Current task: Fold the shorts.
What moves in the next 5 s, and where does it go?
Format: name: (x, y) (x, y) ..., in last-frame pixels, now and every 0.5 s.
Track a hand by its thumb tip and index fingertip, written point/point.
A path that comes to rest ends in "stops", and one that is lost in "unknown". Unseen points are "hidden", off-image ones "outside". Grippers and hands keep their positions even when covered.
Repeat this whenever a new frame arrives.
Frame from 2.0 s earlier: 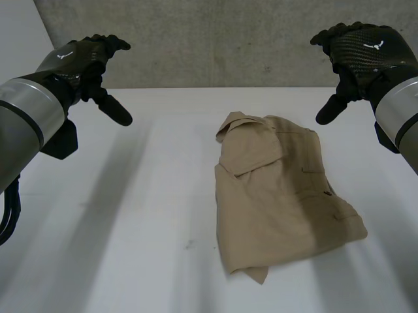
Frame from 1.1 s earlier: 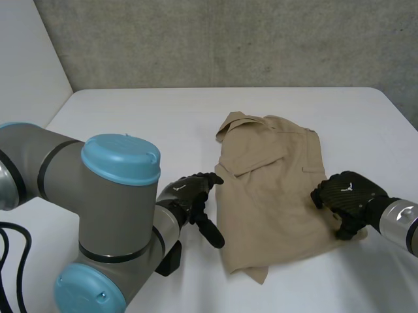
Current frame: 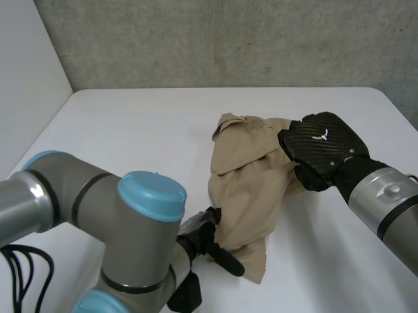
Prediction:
khaki shorts: (253, 183) (248, 189) (237, 135) (227, 87) (214, 173) (218, 192) (214, 189) (214, 189) (213, 190) (212, 191) (232, 158)
left robot hand: (241, 272)/(219, 212) (199, 224)/(202, 199) (169, 222)/(185, 189) outside (152, 230)/(163, 198) (149, 233)/(158, 205) (148, 217)/(155, 191) (147, 219)/(155, 190) (126, 252)/(140, 195) (118, 240)/(124, 201) outside
right robot hand: (298, 171)/(288, 153) (301, 178)/(290, 160) (298, 209)/(284, 190) outside (293, 198)/(275, 180) (295, 206)/(271, 169) (304, 234)/(282, 178) (293, 218)/(280, 186) (289, 206)/(278, 180) (290, 213)/(278, 186) (329, 114)/(318, 94)

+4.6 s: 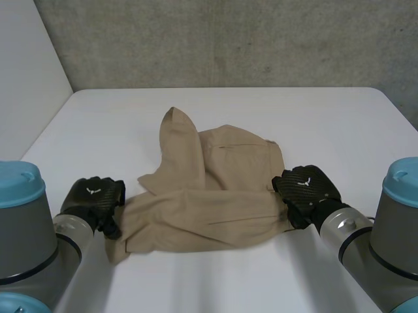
khaki shorts: (212, 192) (237, 149) (243, 123) (221, 113) (211, 116) (220, 158) (223, 175) (223, 175) (223, 173) (216, 180) (229, 201)
left robot hand: (117, 235)/(121, 202) outside outside (109, 69)/(109, 47) (115, 129)/(119, 108) (126, 167)/(130, 150) (131, 182)/(134, 165) (131, 182)/(134, 166) (126, 201)/(131, 182) (93, 197)/(101, 175) (131, 189)/(137, 168)
right robot hand: (290, 215)/(278, 188) (339, 89)/(329, 71) (348, 28)/(337, 8) (308, 77)/(295, 48) (299, 136)/(283, 105) (303, 182)/(287, 141) (299, 241)/(281, 197) (289, 236)/(274, 203) (292, 208)/(278, 180) (339, 166)/(327, 147) (325, 191)/(313, 175)

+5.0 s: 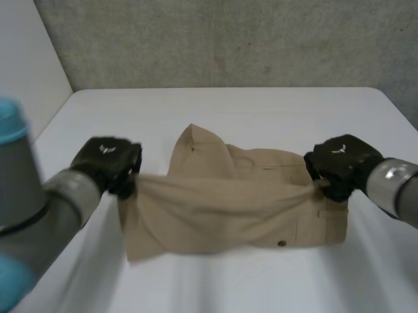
khaki shorts: (229, 201) (245, 23) (214, 162) (217, 187) (219, 213) (220, 226) (219, 222) (215, 220) (210, 220) (210, 219) (210, 214)
left robot hand: (131, 189)/(137, 168) outside (133, 214)/(140, 190) (157, 199)/(168, 174) (182, 184)/(196, 157) (191, 175)/(207, 149) (177, 175)/(193, 153) (159, 176)/(173, 153) (138, 178)/(151, 151) (134, 199)/(147, 165) (130, 227)/(143, 170)
right robot hand: (325, 191)/(313, 175) outside (289, 190)/(276, 169) (300, 216)/(283, 194) (311, 241)/(291, 220) (318, 256)/(296, 233) (319, 253)/(296, 230) (318, 252)/(296, 229) (317, 254)/(294, 231) (311, 240)/(291, 219) (296, 207)/(281, 192)

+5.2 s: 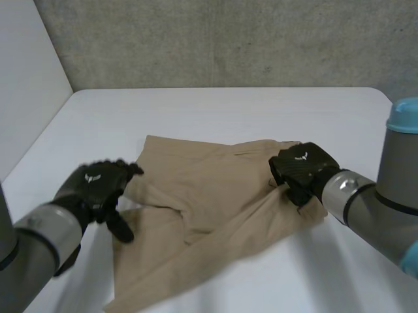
khaki shorts: (210, 212) (209, 212) (219, 198) (222, 204) (225, 210) (227, 190) (227, 193) (230, 194) (274, 203) (243, 200) (238, 211)
left robot hand: (129, 239)/(142, 171) (133, 312)/(146, 250) (129, 237)/(136, 215) (139, 203)/(147, 182) (149, 170)/(157, 149) (171, 145)/(180, 124) (159, 158)/(176, 100) (158, 215)/(171, 152) (152, 211)/(165, 147) (154, 197)/(165, 133) (185, 185)/(193, 123)
right robot hand: (289, 194)/(278, 181) (285, 194)/(273, 180) (328, 222)/(312, 204) (329, 213)/(313, 194) (330, 205)/(314, 185) (311, 165)/(297, 142) (326, 181)/(308, 128) (319, 232)/(309, 200) (390, 186)/(375, 162) (223, 220)/(196, 191) (257, 182)/(237, 123)

